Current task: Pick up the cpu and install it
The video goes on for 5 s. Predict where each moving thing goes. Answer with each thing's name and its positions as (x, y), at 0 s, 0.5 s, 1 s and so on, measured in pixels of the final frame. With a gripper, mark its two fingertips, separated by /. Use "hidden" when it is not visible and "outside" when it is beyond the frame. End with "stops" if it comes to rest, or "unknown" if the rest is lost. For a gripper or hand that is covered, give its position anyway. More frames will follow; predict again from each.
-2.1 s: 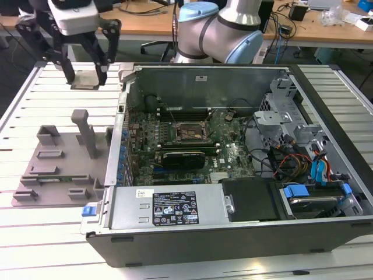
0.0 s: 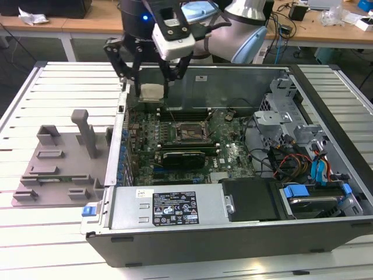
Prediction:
silver square CPU chip: (152, 93) (163, 94) (174, 96) (183, 97) (190, 100) (193, 103) (193, 105) (194, 108) (195, 110) stops
gripper: (165, 98)/(142, 97) (176, 99)/(153, 98) (184, 100)/(162, 99) (194, 102)/(172, 101) (201, 105)/(180, 104) (205, 107)/(184, 106) (206, 108)/(186, 107) (205, 110)/(185, 110) (205, 113)/(185, 112) stops

